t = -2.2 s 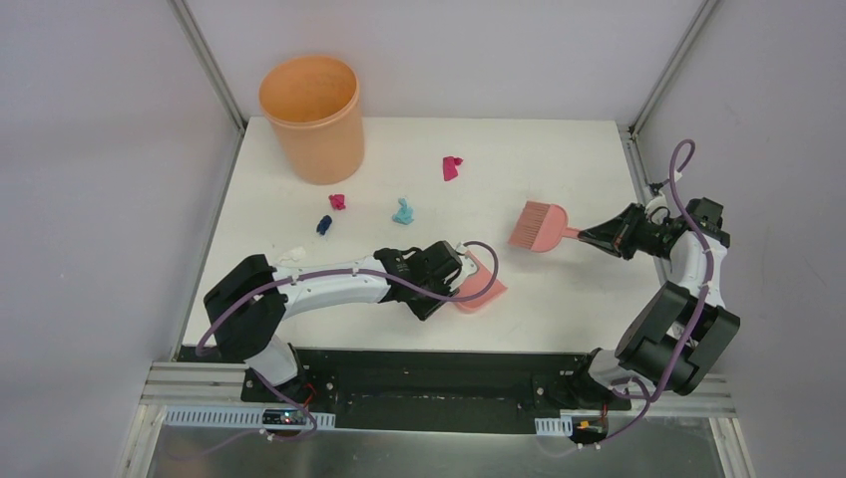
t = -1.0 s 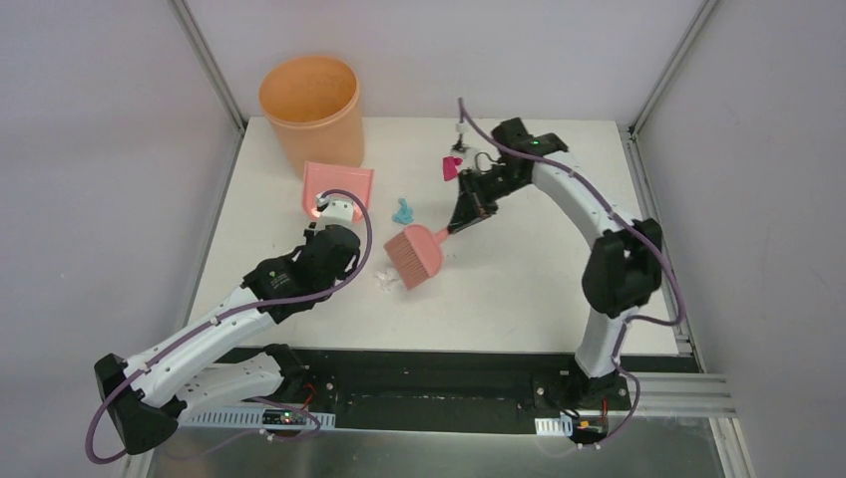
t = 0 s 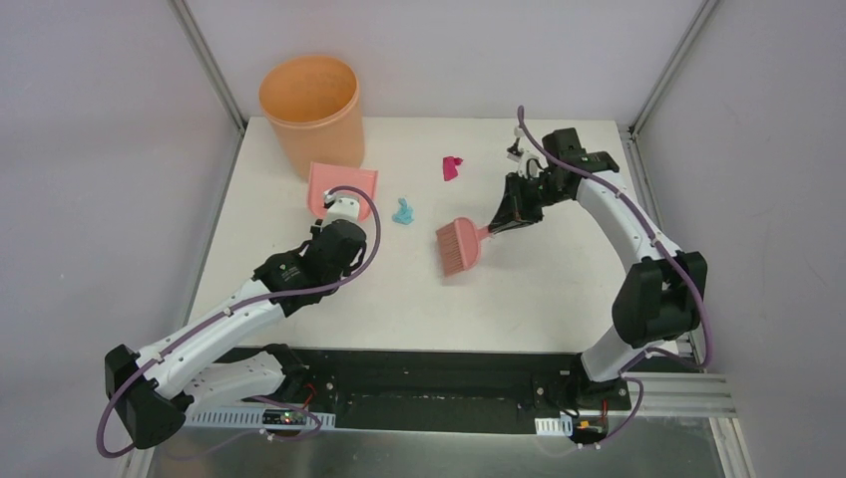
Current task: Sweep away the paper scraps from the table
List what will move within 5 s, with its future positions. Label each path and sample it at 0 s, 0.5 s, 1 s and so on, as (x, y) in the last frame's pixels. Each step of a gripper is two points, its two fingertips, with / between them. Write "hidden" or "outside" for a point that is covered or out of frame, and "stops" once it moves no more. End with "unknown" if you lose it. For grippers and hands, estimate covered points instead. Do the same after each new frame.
pink hand brush: (463, 244) (409, 214) (429, 220) (453, 196) (462, 176) (489, 194) (408, 209) (360, 210) (351, 211) (415, 221) (423, 225)
pink dustpan: (341, 197) (341, 196) (345, 196) (355, 202) (367, 213) (370, 215) (312, 192) (312, 194) (319, 194) (328, 194) (349, 205)
large magenta paper scrap: (452, 168) hidden (452, 168) (452, 168) (452, 168) (484, 208) (494, 221) stops
small magenta paper scrap: hidden hidden hidden hidden (337, 201) (337, 201) hidden hidden hidden (402, 219) hidden
light blue paper scrap: (403, 211) hidden (429, 207) (466, 206) (463, 207) (472, 232) (475, 240) stops
robot's left gripper: (328, 248)/(338, 250) (329, 246)/(339, 248) (332, 246)/(341, 248) (338, 249)/(347, 252) (348, 255)/(357, 258) (351, 256)/(360, 260) (311, 245)/(321, 246) (303, 245)/(313, 245) (313, 246)/(323, 246) (320, 246)/(330, 247) (333, 251)/(342, 253)
robot's right gripper: (490, 230)/(491, 230) (432, 190)/(433, 190) (472, 207)/(473, 208) (476, 172)/(477, 172) (488, 152)/(489, 153) (539, 195)/(539, 196) (441, 196)/(441, 197) (383, 203)/(384, 203) (377, 205)/(378, 205) (443, 218)/(444, 218) (443, 203)/(444, 203)

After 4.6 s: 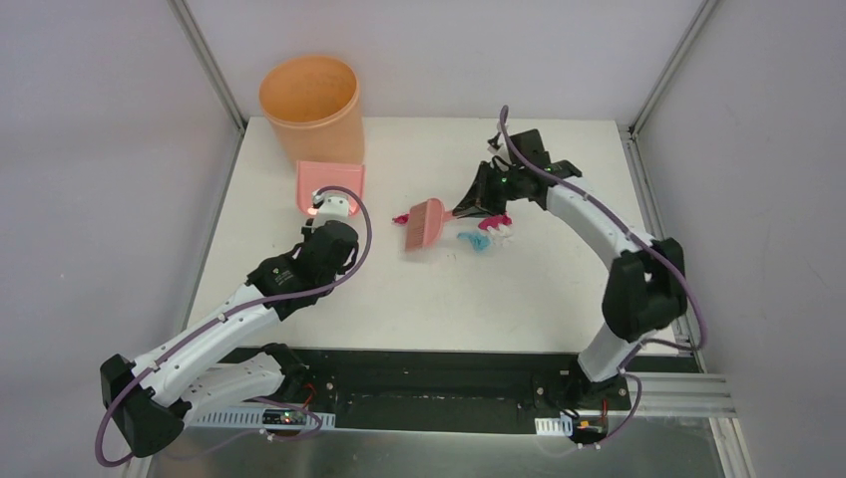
pink hand brush: (428, 223) (421, 225) (448, 215) (502, 199) (550, 192) (508, 210) (485, 222) (501, 205) (493, 219) (474, 237) (480, 183)
pink dustpan: (330, 194) (354, 208) (400, 224) (445, 247) (451, 280) (453, 272) (447, 256) (443, 266) (435, 280) (446, 280) (430, 276)
large magenta paper scrap: (494, 221) (494, 221) (497, 219) (501, 218) (502, 218) (502, 218) hidden (474, 239) (472, 240) hidden hidden
small magenta paper scrap: (402, 219) hidden hidden hidden (478, 219) (481, 219) hidden (456, 218) (455, 219) hidden (452, 218)
light blue paper scrap: (475, 240) (475, 240) (477, 242) (481, 243) (482, 243) (472, 245) (446, 250) (439, 254) hidden hidden hidden
crumpled white paper scrap: (501, 235) (501, 235) (502, 234) (502, 234) (502, 234) (500, 234) hidden (478, 252) (465, 262) (450, 280) (437, 276)
robot's left gripper: (322, 246)/(332, 247) (335, 253)/(344, 255) (359, 262)/(367, 266) (415, 277)/(420, 284) (411, 293)/(416, 300) (412, 283)/(417, 289) (415, 273)/(421, 278) (398, 280)/(404, 287) (391, 294)/(396, 300) (401, 297)/(406, 304) (385, 296)/(391, 302)
robot's right gripper: (455, 214)/(456, 214) (435, 203)/(436, 203) (493, 206)/(494, 207) (542, 168)/(544, 168) (568, 178)/(569, 178) (510, 197)/(511, 196) (496, 206)/(497, 205) (520, 190)/(522, 190) (499, 211)/(500, 211) (484, 218)/(485, 217) (492, 172)/(493, 171)

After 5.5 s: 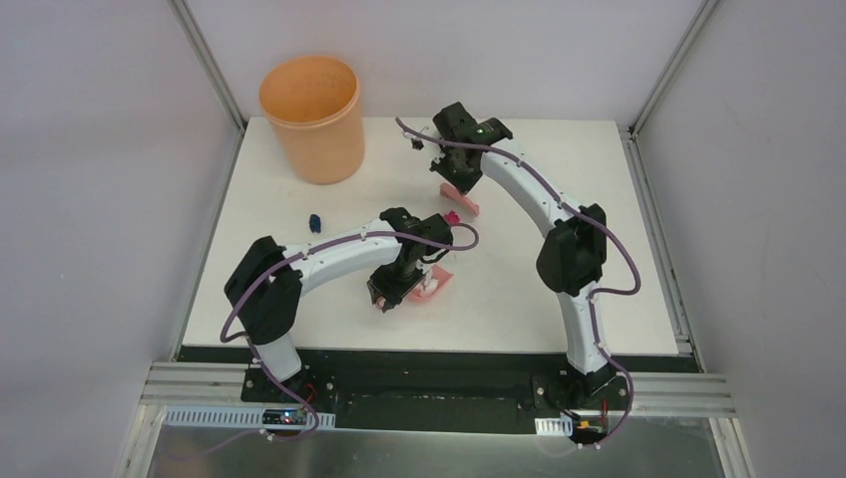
pink hand brush: (460, 198) (457, 250) (503, 231) (500, 230) (489, 236) (488, 235) (489, 234) (493, 233) (497, 233) (502, 231) (505, 230)
pink dustpan: (422, 283) (432, 281) (437, 276) (444, 255) (432, 231) (422, 190) (414, 164) (396, 133) (377, 98) (357, 90) (332, 81)
small magenta paper scrap: (452, 218) hidden (444, 265) hidden hidden hidden (420, 155) (401, 122) (381, 85) (354, 84) (320, 82)
crumpled white paper scrap: (428, 283) (430, 285) (435, 280) (441, 261) (429, 237) (423, 199) (418, 176) (402, 143) (385, 108) (364, 98) (337, 90)
robot's left gripper: (379, 303)/(385, 309) (386, 304)/(392, 310) (394, 301)/(400, 306) (400, 279)/(407, 285) (387, 263)/(394, 268) (382, 219)/(390, 224) (386, 210)/(394, 213) (377, 189)/(386, 192) (359, 148)/(368, 150) (360, 144)/(368, 143) (350, 134)/(354, 130)
robot's right gripper: (463, 191)/(464, 190) (459, 230)/(460, 229) (516, 214)/(517, 214) (525, 227)/(526, 227) (517, 235)/(518, 235) (517, 233)/(518, 233) (518, 232)/(519, 233) (517, 232)/(518, 233) (525, 230)/(525, 231) (531, 229)/(532, 229) (534, 229)/(535, 229)

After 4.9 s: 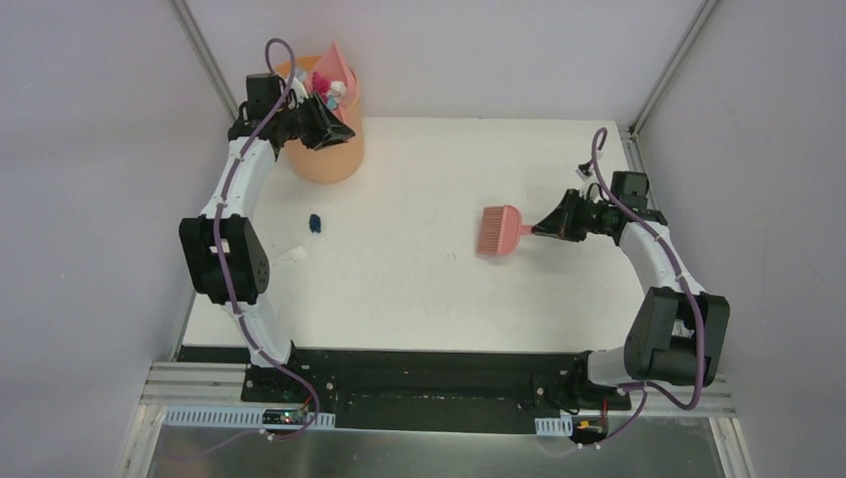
pink hand brush: (505, 230) (506, 230) (506, 230) (506, 230) (507, 229) (519, 224) (541, 215) stops
pink dustpan: (332, 82) (335, 78) (333, 72) (333, 67) (343, 80) (401, 179) (433, 265) (442, 270) (446, 269) (446, 275) (447, 276)
robot's left gripper: (350, 134)/(355, 130) (356, 124)/(358, 120) (356, 109)/(354, 103) (356, 109)/(355, 103) (365, 125)/(368, 121) (383, 238)/(389, 238) (392, 304)/(399, 308) (399, 303)/(405, 308) (398, 299)/(410, 310) (403, 298)/(412, 307) (405, 300)/(412, 307)
robot's right gripper: (534, 229)/(535, 229) (535, 229)/(536, 229) (536, 229)/(537, 229) (536, 229)/(537, 229) (537, 229)/(537, 229) (544, 226)/(544, 227) (572, 217)/(573, 217) stops

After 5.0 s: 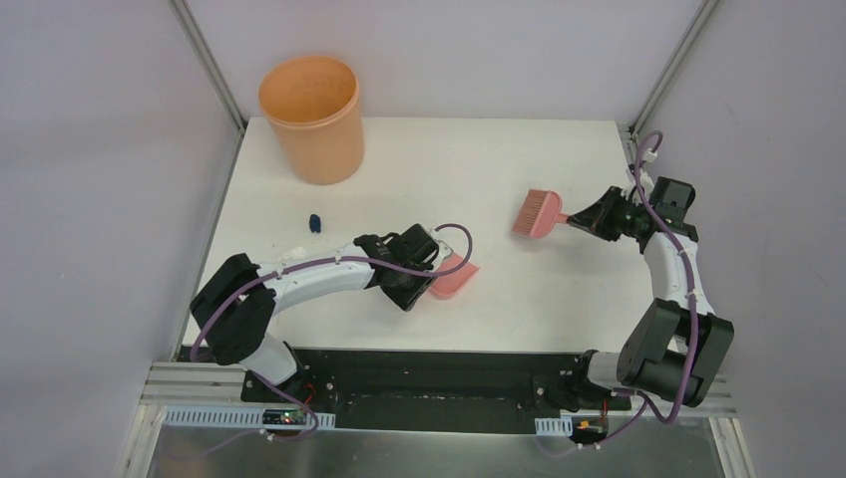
pink hand brush: (543, 215) (519, 219) (473, 227) (368, 233) (300, 228) (319, 218) (370, 230) (324, 240) (315, 250) (371, 246) (461, 221)
pink dustpan: (447, 276) (418, 250) (371, 225) (291, 216) (245, 212) (245, 211) (250, 212) (268, 216) (282, 218) (311, 218) (372, 230)
dark blue paper scrap: (315, 223) (315, 223) (315, 223) hidden (315, 223) (316, 224) hidden (427, 234) (427, 234) (427, 234) hidden
elongated white paper scrap: (292, 255) hidden hidden hidden hidden (291, 255) (287, 254) hidden hidden hidden (446, 231)
robot's left gripper: (405, 300)/(412, 306) (402, 296)/(408, 302) (342, 271)/(351, 275) (278, 281)/(288, 280) (259, 273)/(270, 271) (257, 272)/(268, 271) (262, 270)/(273, 269) (280, 272)/(290, 272) (281, 277)/(291, 277) (301, 271)/(311, 272) (349, 273)/(357, 278)
robot's right gripper: (570, 219)/(571, 220) (570, 219)/(571, 219) (499, 223)/(500, 223) (378, 234)/(379, 234) (324, 215)/(325, 215) (336, 215)/(337, 216) (425, 218)/(426, 218) (355, 215)/(356, 216) (326, 237)/(326, 238) (404, 230)/(405, 230) (495, 212)/(495, 213)

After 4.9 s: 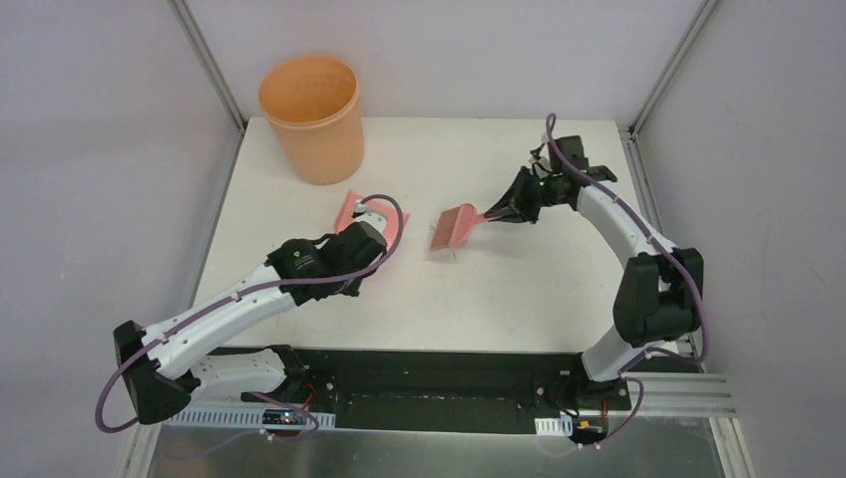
pink hand brush: (457, 226) (491, 189) (532, 195) (525, 189) (487, 197) (479, 216) (516, 207) (549, 208) (512, 244) (480, 273) (478, 293)
pink dustpan: (369, 227) (399, 248) (412, 269) (425, 283) (432, 287) (435, 285) (437, 284) (439, 275) (427, 248) (420, 233) (420, 230)
dark blue paper scrap: hidden (457, 234) (457, 234) (457, 234) (457, 234) (450, 257) (441, 284) (441, 282) (430, 257) (421, 249) (420, 247)
elongated white paper scrap: (443, 231) (467, 227) (467, 227) (467, 227) (467, 228) (454, 255) (449, 273) (450, 267) (440, 242) (432, 227) (432, 223)
robot's left gripper: (344, 272)/(352, 276) (359, 284)/(366, 289) (369, 293)/(376, 300) (389, 299)/(396, 305) (392, 303)/(398, 309) (396, 302)/(402, 308) (395, 305)/(401, 311) (396, 297)/(403, 303) (387, 286)/(394, 291) (379, 275)/(387, 280) (381, 272)/(389, 277)
robot's right gripper: (487, 216)/(488, 217) (522, 187)/(523, 187) (556, 197)/(557, 197) (538, 183)/(539, 182) (498, 181)/(499, 181) (469, 225)/(470, 224) (521, 191)/(523, 190) (566, 200)/(567, 200) (540, 224)/(541, 224) (509, 253)/(510, 254) (510, 272)/(517, 278)

